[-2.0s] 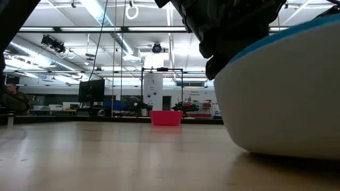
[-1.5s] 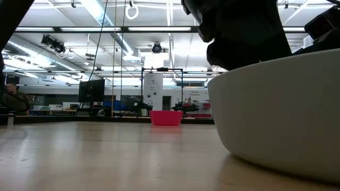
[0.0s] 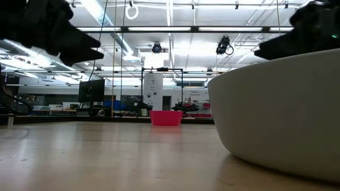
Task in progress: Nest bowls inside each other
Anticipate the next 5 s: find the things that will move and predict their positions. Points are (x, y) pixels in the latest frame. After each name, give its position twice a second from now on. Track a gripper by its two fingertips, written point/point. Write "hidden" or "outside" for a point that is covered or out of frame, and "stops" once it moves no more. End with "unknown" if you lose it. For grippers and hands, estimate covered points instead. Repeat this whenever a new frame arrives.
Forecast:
pink bowl: (166, 118) (166, 118) (166, 118) (166, 118) (166, 118) (166, 118) (167, 117) (167, 117) (169, 106) (196, 60) (236, 29)
robot's left gripper: (105, 54)/(102, 44) (103, 57)/(103, 54) (102, 58)/(103, 58) (103, 49)/(105, 49) (104, 49)/(105, 48) (104, 49)/(105, 48) (104, 49)/(105, 48) (104, 49)/(105, 48) (102, 52)/(104, 52) stops
robot's right gripper: (259, 47)/(254, 53) (191, 55)/(189, 60) (180, 74)/(183, 77) (164, 105)/(166, 107) (161, 100)/(163, 102) (168, 96)/(170, 100) (168, 111)/(170, 114) (169, 115)/(170, 115) (149, 93)/(149, 94) (181, 48)/(181, 48) (245, 18)/(245, 18)

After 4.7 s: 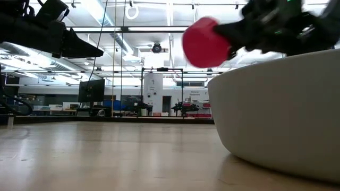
pink bowl: (207, 42) (254, 22) (284, 10) (286, 8) (289, 31) (293, 43) (295, 59) (295, 78) (295, 98) stops
robot's right gripper: (212, 31)/(212, 31) outside outside outside outside outside (336, 46)/(336, 46) outside outside/(311, 70) outside outside

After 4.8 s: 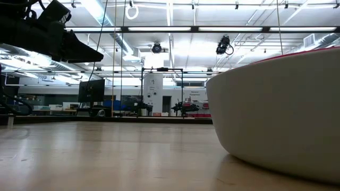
robot's left gripper: (103, 57)/(105, 56) (103, 60)/(103, 60) (102, 62)/(103, 59) (101, 62)/(104, 60) (91, 38)/(86, 28) (45, 15)/outside (77, 36)/(61, 26) (95, 60)/(86, 53) (97, 60)/(88, 53) (97, 61)/(89, 54) (99, 65)/(95, 61)
robot's right gripper: outside (324, 19)/(309, 25) outside outside outside outside outside outside (314, 33)/(305, 35) (271, 63)/(267, 64) (263, 66)/(261, 67)

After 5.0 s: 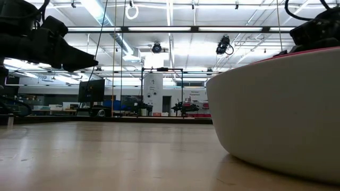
robot's left gripper: (99, 65)/(95, 61) (100, 73)/(96, 69) (103, 67)/(96, 62) (102, 64)/(93, 58) (101, 67)/(92, 61) (99, 77)/(91, 72) (99, 62)/(87, 55) (96, 52)/(89, 44) (93, 50)/(82, 41) (91, 49)/(79, 39) (91, 49)/(78, 39)
robot's right gripper: (263, 66)/(261, 67) (258, 67)/(257, 67) (258, 73)/(257, 75) (256, 65)/(254, 66) (258, 57)/(256, 58) (262, 68)/(260, 68) (266, 68)/(265, 69) (268, 67)/(266, 68) (268, 67)/(266, 67) (267, 67)/(266, 67) (270, 55)/(268, 56)

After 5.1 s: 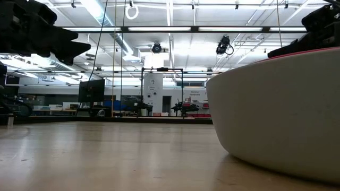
robot's right gripper: (270, 55)/(268, 56) (269, 49)/(267, 50) (269, 63)/(267, 64) (268, 56)/(265, 57) (264, 65)/(262, 66) (268, 47)/(266, 48) stops

